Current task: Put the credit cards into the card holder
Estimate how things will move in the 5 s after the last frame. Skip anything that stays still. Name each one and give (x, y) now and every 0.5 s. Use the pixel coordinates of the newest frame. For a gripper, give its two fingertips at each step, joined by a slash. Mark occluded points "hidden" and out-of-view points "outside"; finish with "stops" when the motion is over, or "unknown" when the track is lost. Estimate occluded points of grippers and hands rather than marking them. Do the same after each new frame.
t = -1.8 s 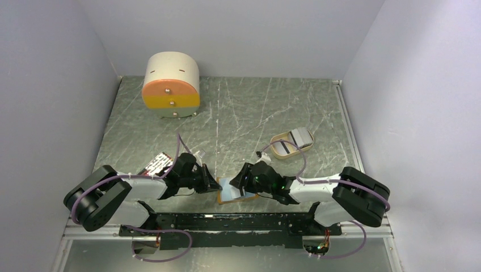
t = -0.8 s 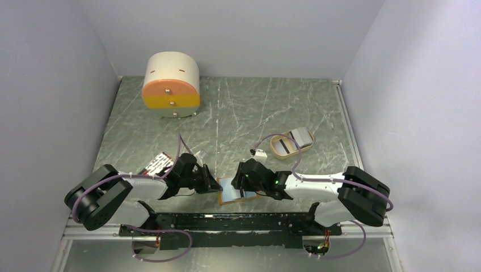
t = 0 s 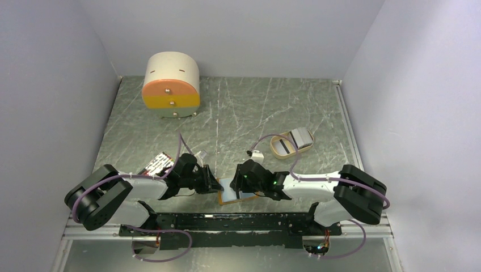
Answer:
robot's right gripper: (231, 185)/(239, 185) (228, 186)/(236, 186) (227, 186)/(234, 186) (228, 186)/(236, 186) (242, 151)/(255, 150) (277, 133)/(291, 130) (291, 137)/(303, 133) (291, 138)/(303, 134) (292, 139)/(303, 135) (294, 137)/(302, 135) (295, 136)/(298, 135)

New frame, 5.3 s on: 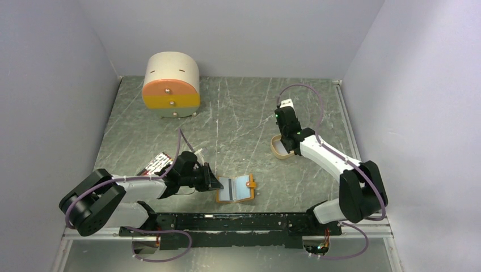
gray credit card with black stripe: hidden hidden (238, 185) (244, 184) (245, 182) (239, 184) (236, 185) (239, 180) (240, 173) (231, 171) (230, 171)
robot's left gripper: (222, 187)/(223, 187) (219, 188)/(222, 187) (221, 187)/(221, 187) (221, 186)/(222, 186) (221, 186)/(222, 186) (224, 181)/(225, 181) (223, 183)/(224, 182) (219, 181)/(222, 180) (217, 168)/(223, 166) (224, 169)/(226, 167) (227, 169)/(227, 169)
robot's right gripper: (293, 133)/(293, 133) (282, 133)/(282, 133) (244, 168)/(245, 168) (243, 180)/(243, 180) (249, 179)/(249, 179) (238, 179)/(239, 179) (236, 180)/(236, 180) (242, 175)/(242, 175) (242, 172)/(243, 172) (235, 166)/(236, 166) (235, 167)/(236, 167)

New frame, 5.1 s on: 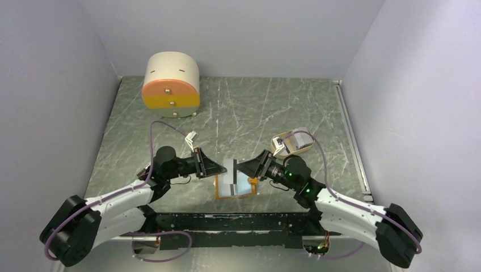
gray credit card with black stripe: (230, 171) (229, 179) (229, 182) (229, 183) stops
robot's left gripper: (226, 169)/(226, 169) (226, 176)/(226, 176) (226, 178)/(226, 178) (226, 181)/(226, 181) stops
robot's right gripper: (236, 165)/(241, 166) (244, 178)/(258, 178) (245, 182)/(257, 182) (247, 183)/(254, 183) stops

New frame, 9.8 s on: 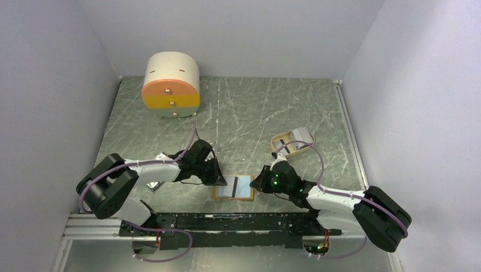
gray credit card with black stripe: (231, 186) (230, 186) (233, 186) (236, 186) (240, 187) stops
robot's left gripper: (226, 183)/(226, 183) (225, 183)/(225, 183) (227, 182)/(227, 182) (229, 184)/(230, 184) (235, 186)/(235, 186) (234, 186)/(237, 185) (231, 186)/(237, 184) (234, 184)/(240, 182) (236, 185)/(241, 183) (235, 182)/(241, 181) (217, 181)/(224, 178)

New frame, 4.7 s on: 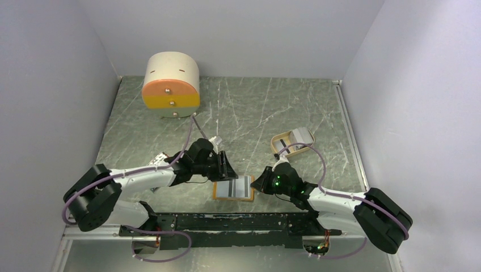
robot's left gripper: (231, 178)/(237, 176) (211, 183)/(219, 180) (221, 184)/(228, 181) (231, 180)/(236, 178) (236, 182)/(242, 180) (235, 179)/(240, 177) (235, 179)/(235, 179) (235, 181)/(237, 181) stops

